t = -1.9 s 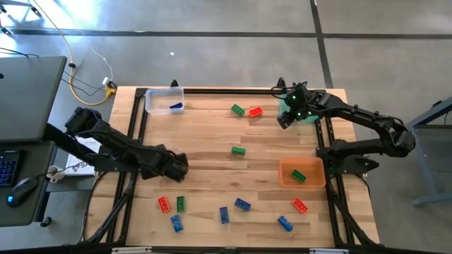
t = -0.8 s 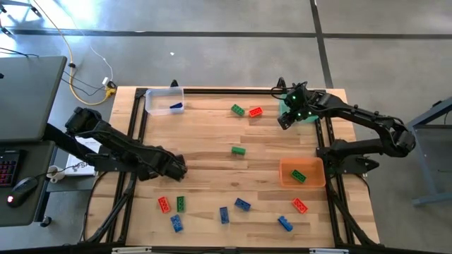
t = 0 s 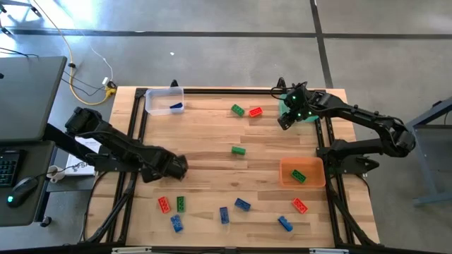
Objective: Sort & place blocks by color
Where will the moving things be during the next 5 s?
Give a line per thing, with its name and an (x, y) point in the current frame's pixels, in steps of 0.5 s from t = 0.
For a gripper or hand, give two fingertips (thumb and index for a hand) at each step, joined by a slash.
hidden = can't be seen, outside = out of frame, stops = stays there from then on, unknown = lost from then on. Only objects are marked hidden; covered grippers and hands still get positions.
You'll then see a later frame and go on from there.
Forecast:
green block: hidden hidden hidden hidden hidden (190, 136) (195, 127) (204, 127) (208, 128) stops
robot's left gripper: (164, 174)/(174, 171) (164, 175)/(174, 171) (168, 173)/(173, 173) (173, 168)/(177, 168) (180, 152)/(183, 153) (193, 139)/(193, 142) (197, 129)/(196, 132) (208, 130)/(207, 134) (210, 132)/(209, 136) stops
robot's right gripper: (282, 119)/(287, 115) (281, 120)/(287, 116) (280, 121)/(285, 117) (262, 124)/(265, 121) (247, 119)/(248, 115) (251, 103)/(249, 96) (255, 90)/(252, 82) (225, 105)/(225, 95) (210, 124)/(211, 115) (205, 127)/(206, 119) (204, 128)/(205, 125)

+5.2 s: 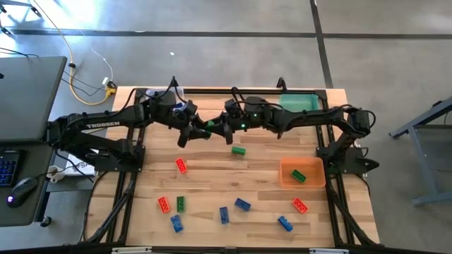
green block: (210, 127) (218, 143) hidden hidden hidden hidden hidden hidden hidden (303, 172) (303, 172)
robot's right gripper: (205, 129)/(205, 126) (214, 142)/(216, 139) (234, 160)/(236, 157) (263, 160)/(266, 157) (285, 154)/(290, 151) (289, 156)/(294, 155) (289, 162)/(295, 161) (289, 167)/(295, 166) (287, 171)/(295, 170) (287, 168)/(297, 167) (276, 147)/(286, 145)

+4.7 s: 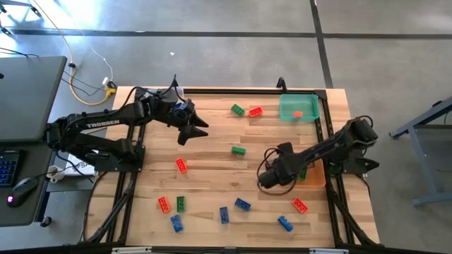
hand on the right: outside outside outside (290, 250)/(295, 241) (288, 248)/(292, 237) (285, 246)/(282, 233) (275, 244)/(275, 234) (272, 246)/(275, 238) (275, 250)/(280, 244) outside outside
robot's left gripper: (208, 127)/(208, 134) (208, 125)/(208, 132) (205, 115)/(207, 122) (203, 111)/(206, 118) (202, 109)/(206, 115) (201, 110)/(205, 116) (200, 111)/(204, 117) (200, 111)/(204, 117) (200, 110)/(204, 117) (198, 100)/(202, 109) (196, 94)/(200, 103)
robot's right gripper: (284, 160)/(294, 158) (269, 137)/(279, 133) (252, 111)/(260, 102) (251, 90)/(256, 80) (248, 89)/(251, 78) (253, 104)/(253, 94) (255, 116)/(253, 106) (256, 118)/(254, 109) (260, 118)/(259, 114) (259, 113)/(260, 110) (269, 96)/(272, 92)

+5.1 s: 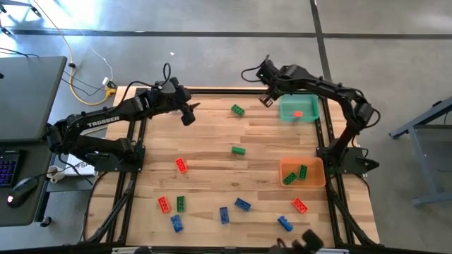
robot's left gripper: (195, 93)/(200, 103) (194, 92)/(199, 102) (194, 92)/(200, 101) (194, 103)/(199, 110) (193, 127)/(196, 136) (192, 150)/(190, 160) (183, 169)/(176, 179) (175, 192)/(164, 200) (181, 208)/(171, 216) (179, 219)/(169, 226) (181, 218)/(171, 225)
robot's right gripper: (275, 92)/(278, 89) (294, 101)/(298, 98) (301, 105)/(305, 103) (302, 107)/(306, 105) (301, 107)/(309, 103) (299, 100)/(306, 97) (283, 98)/(291, 96) (272, 111)/(280, 108) stops

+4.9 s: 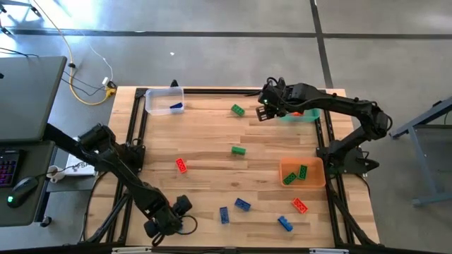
blue block: hidden hidden hidden (188, 184) (188, 159) (183, 121) (175, 99) hidden hidden hidden (169, 100)
robot's left gripper: (181, 219)/(171, 226) (181, 219)/(174, 225) (179, 220)/(175, 224) (186, 198)/(183, 203) (187, 155)/(186, 160) (181, 116)/(183, 121) (170, 98)/(173, 102) (170, 100)/(173, 103) (168, 98)/(173, 102) (166, 94)/(173, 100) (167, 94)/(174, 100)
robot's right gripper: (269, 112)/(277, 110) (268, 113)/(276, 111) (264, 122)/(272, 119) (260, 132)/(267, 128) (253, 133)/(259, 129) (248, 131)/(256, 125) (248, 122)/(257, 115) (248, 118)/(257, 112) (245, 134)/(250, 125) (241, 145)/(245, 134) (239, 151)/(242, 141)

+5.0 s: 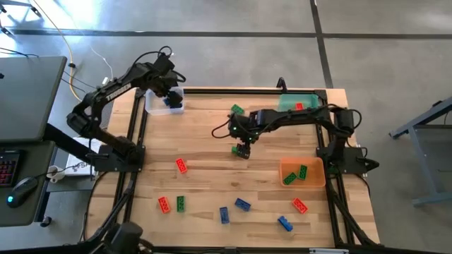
green block: (239, 150) (239, 150) (239, 149) hidden hidden hidden hidden hidden hidden hidden (299, 176)
robot's left gripper: (167, 94)/(174, 100) (163, 97)/(170, 104) (162, 98)/(168, 106) (163, 105)/(169, 113) (169, 113)/(174, 122) (172, 117)/(177, 126) (173, 121)/(178, 130) (172, 128)/(180, 134) (174, 141)/(179, 150) (171, 160)/(170, 172) (166, 176)/(159, 188)
robot's right gripper: (239, 151)/(242, 141) (237, 155)/(240, 146) (239, 155)/(241, 150) (242, 161)/(243, 159) (256, 173)/(258, 171) (270, 166)/(272, 164) (287, 164)/(290, 161) (294, 175)/(296, 172) (297, 177)/(300, 172) (292, 177)/(297, 170) (280, 168)/(285, 163)

